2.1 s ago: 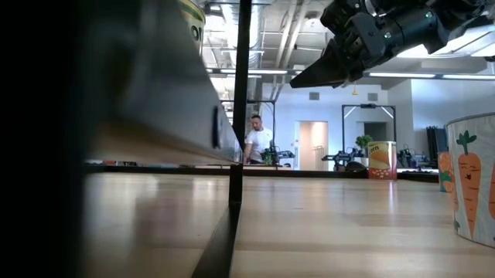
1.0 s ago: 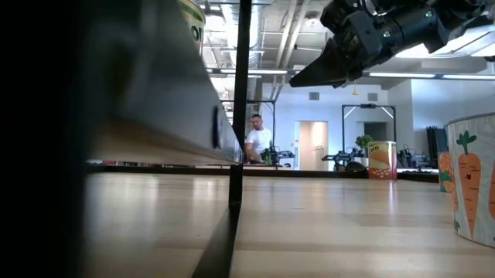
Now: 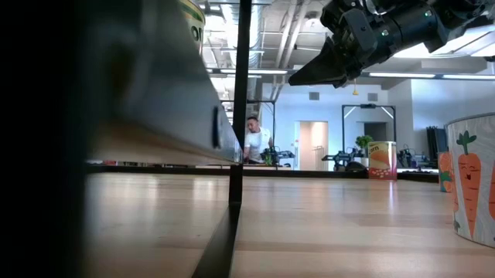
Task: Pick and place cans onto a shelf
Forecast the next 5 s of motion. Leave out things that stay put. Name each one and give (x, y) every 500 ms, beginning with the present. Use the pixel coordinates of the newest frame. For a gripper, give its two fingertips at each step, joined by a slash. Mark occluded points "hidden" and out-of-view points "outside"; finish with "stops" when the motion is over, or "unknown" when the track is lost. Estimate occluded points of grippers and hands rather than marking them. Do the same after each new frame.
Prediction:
robot's left gripper: outside outside outside outside outside (135, 25)/(135, 25) (158, 54)/(158, 54) (156, 62)/(156, 62) stops
robot's right gripper: (290, 80)/(290, 81) (290, 80)/(290, 81) (290, 80)/(290, 81) (290, 80)/(290, 81) (290, 80)/(290, 81) (285, 43)/(285, 44) (341, 49)/(340, 49) (487, 52)/(484, 63) outside outside outside

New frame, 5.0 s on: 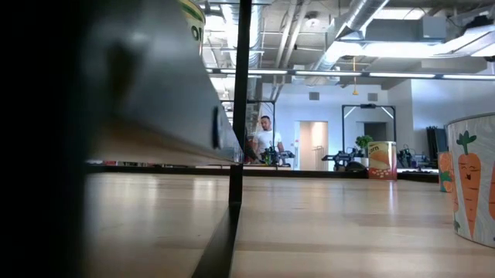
blue peaches can: hidden hidden (272, 161) (240, 164) (201, 162) (172, 161) (178, 161) (170, 161) (165, 161) (171, 161) (172, 162)
robot's left gripper: (156, 64)/(156, 64) (156, 63)/(156, 63) (157, 64)/(157, 64) (156, 72)/(156, 72) (174, 98)/(175, 95) (178, 144)/(187, 143) (182, 158)/(191, 161) (178, 142)/(181, 142) (172, 148)/(175, 149) (173, 158)/(175, 162) (175, 155)/(173, 155)
robot's right gripper: outside outside (323, 63)/(323, 64) (286, 106)/(286, 106) (262, 131)/(262, 131) (259, 122)/(259, 122) (259, 120)/(259, 120) (267, 109)/(268, 109) (267, 107)/(267, 107) (266, 105)/(266, 105) (246, 94)/(246, 94)

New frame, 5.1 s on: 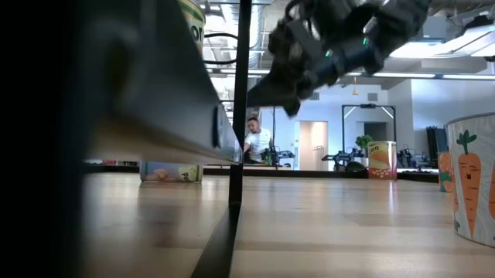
blue peaches can: (172, 162) (177, 163) (177, 163) (176, 160) (176, 156) hidden (254, 135) (234, 150) stops
robot's left gripper: (177, 154)/(175, 153) (186, 150)/(184, 148) (187, 149)/(186, 147) (188, 149)/(187, 146) (191, 95)/(190, 88) (170, 67)/(169, 62) (163, 72)/(163, 72) (164, 81)/(164, 81) (164, 87)/(164, 87) (162, 84)/(162, 84) (175, 76)/(175, 76)
robot's right gripper: (241, 102)/(241, 102) (220, 130)/(224, 139) (202, 141)/(207, 151) (203, 144)/(204, 145) (201, 141)/(201, 141) (226, 115)/(226, 115) (273, 109)/(273, 109) (249, 123)/(249, 123) (244, 119)/(240, 117) (244, 90)/(238, 88) (271, 73)/(270, 73)

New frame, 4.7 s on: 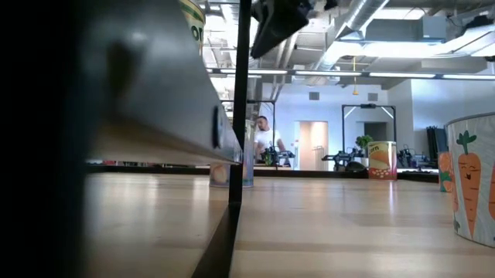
blue peaches can: (232, 153) (232, 153) (232, 153) (234, 153) (238, 153) hidden (198, 46) hidden hidden hidden hidden
robot's left gripper: (163, 80)/(163, 80) (189, 77)/(189, 77) (219, 94)/(214, 91) (228, 113)/(222, 113) (227, 132)/(222, 135) (225, 123)/(225, 123) (202, 48)/(202, 48) outside outside outside outside
robot's right gripper: (256, 60)/(253, 61) (278, 76)/(278, 76) (289, 86)/(289, 86) (290, 88)/(289, 88) (289, 88)/(289, 88) (290, 88)/(289, 88) (290, 86)/(290, 87) (289, 85)/(288, 85) (288, 85)/(288, 85) (285, 78)/(285, 78) (290, 69)/(289, 70)

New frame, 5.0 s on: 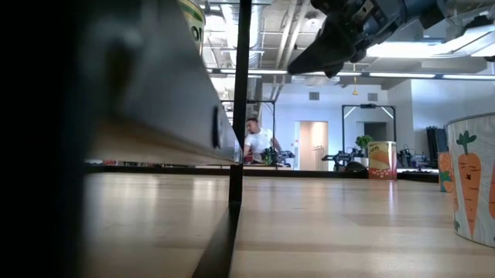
sliced carrots can: (481, 180) (481, 180) (481, 180) (481, 180) (481, 180) (481, 180) (481, 180) (481, 180) (481, 180) (480, 180) (471, 180)
robot's right gripper: (290, 69)/(289, 70) (294, 60)/(294, 60) (296, 58)/(295, 59) (296, 58)/(295, 59) (302, 53)/(302, 54) (308, 47)/(308, 48) (308, 47)/(308, 48) (314, 29)/(313, 30) outside outside outside

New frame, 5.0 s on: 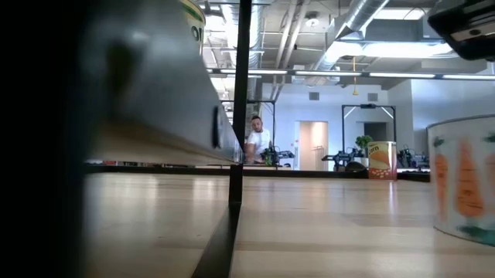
sliced carrots can: (471, 180) (464, 142) (302, 109) (227, 141) (183, 160) (173, 163) (173, 163) (173, 163) (169, 159) (166, 156) hidden
robot's left gripper: outside outside (163, 11)/(163, 11) (141, 68)/(141, 68) (138, 78)/(138, 78) (135, 92)/(135, 92) (149, 106)/(149, 106) (163, 114)/(162, 113) (170, 150)/(166, 153) (168, 127)/(168, 127) outside
robot's right gripper: outside outside (312, 93)/(311, 93) (219, 135)/(219, 135) (180, 152)/(180, 151) (173, 109)/(173, 106) (231, 73)/(231, 73) (271, 63)/(271, 64) (276, 57)/(276, 57) stops

